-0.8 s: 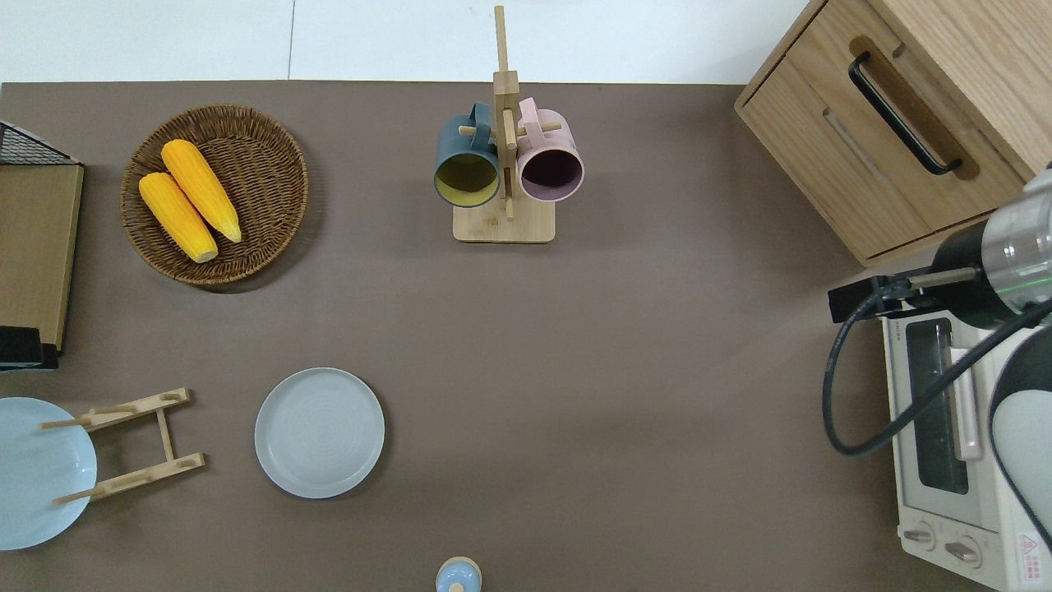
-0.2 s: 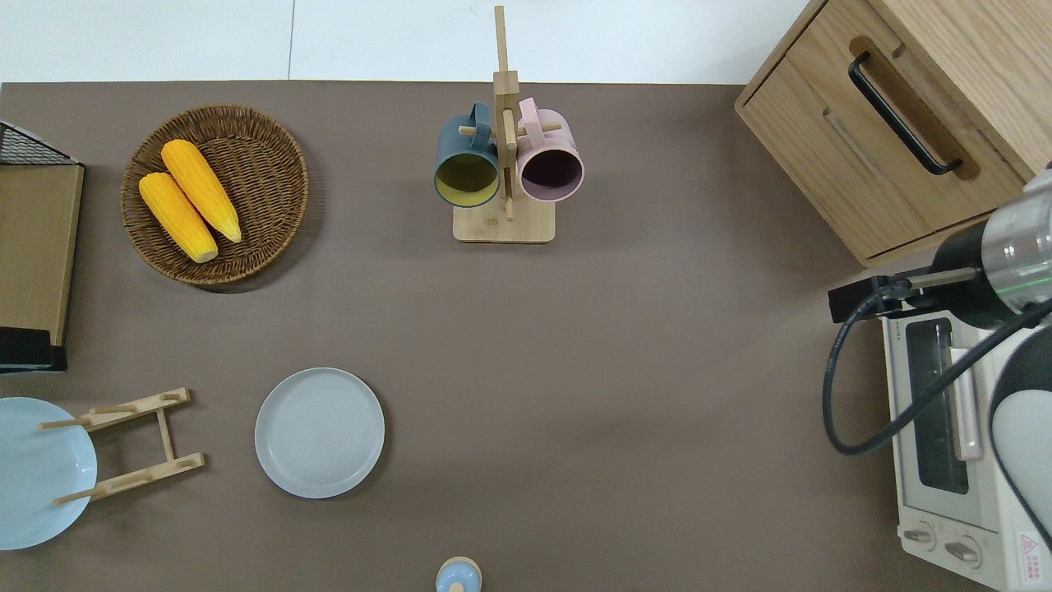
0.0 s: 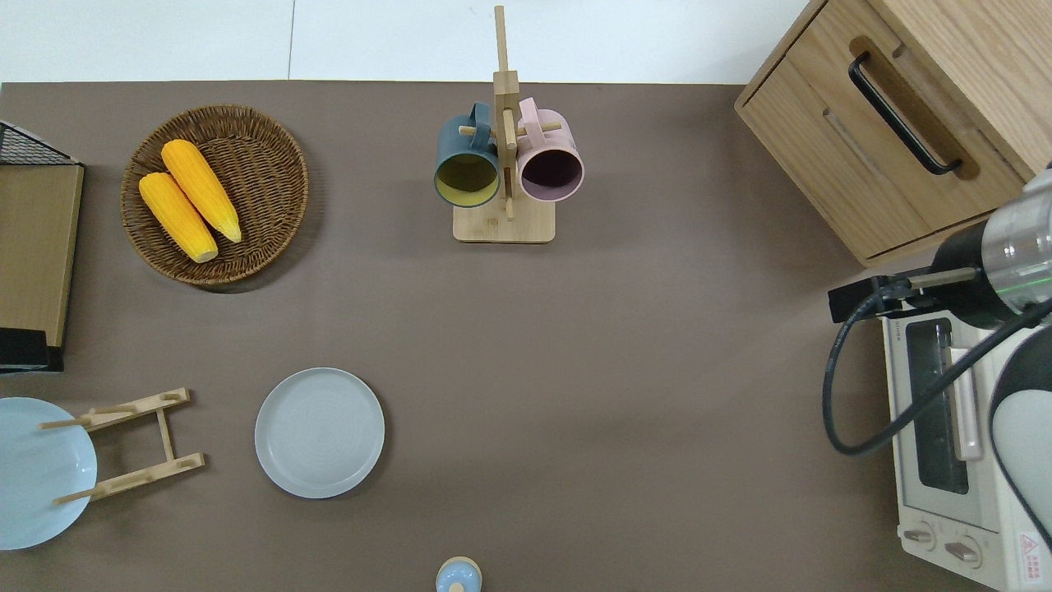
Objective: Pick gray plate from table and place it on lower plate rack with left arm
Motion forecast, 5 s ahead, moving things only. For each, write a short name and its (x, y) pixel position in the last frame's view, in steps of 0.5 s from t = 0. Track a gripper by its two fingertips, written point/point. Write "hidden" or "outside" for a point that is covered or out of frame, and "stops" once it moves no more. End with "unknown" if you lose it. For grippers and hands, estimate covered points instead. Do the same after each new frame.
gray plate: (319, 433) (319, 433) (319, 433) (319, 433) (319, 433) (319, 433) (319, 433) (322, 430) (324, 428) (320, 411) (297, 398)
robot's left gripper: (56, 362)/outside (70, 365)/outside (167, 371)/(83, 389) (245, 403)/(176, 417) (280, 423)/(219, 439) (291, 428)/(237, 442) (288, 434)/(251, 445) (271, 437)/(267, 438) (270, 437)/(268, 438) (263, 422)/(260, 423) (243, 415)/(241, 416)

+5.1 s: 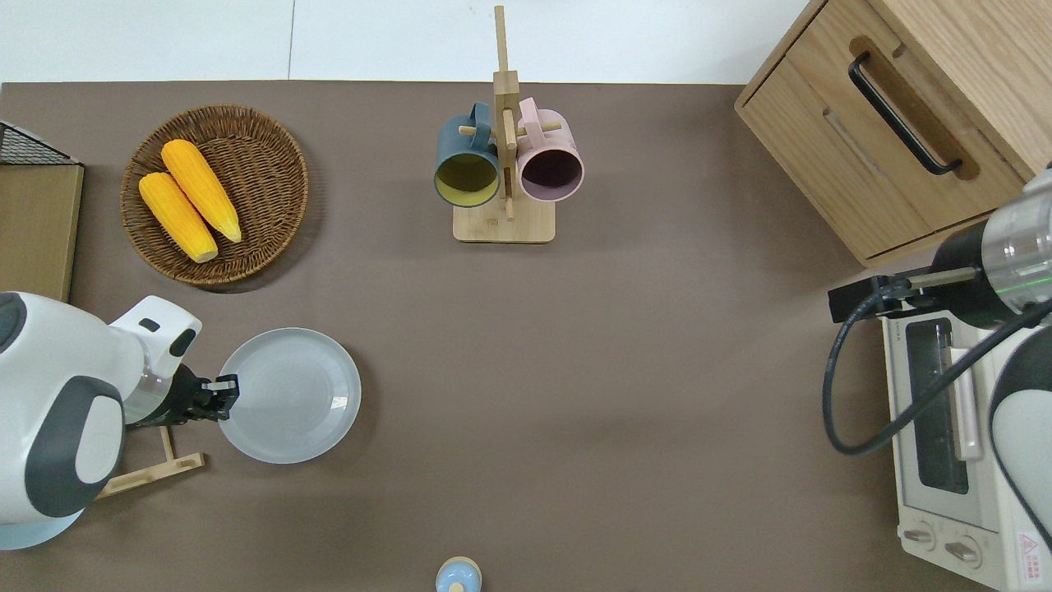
gray plate: (289, 395) (197, 423) (130, 443) (95, 452) (99, 444) (110, 437) (115, 439) stops
robot's left gripper: (224, 414)/(221, 415) (127, 438)/(124, 439) (26, 468)/(22, 469) (8, 473)/(4, 474) (22, 470)/(18, 471) (56, 463)/(53, 464) (87, 454)/(45, 471) (154, 411)/(73, 450) (178, 391)/(85, 431) (155, 412)/(54, 428) (173, 378)/(81, 386)

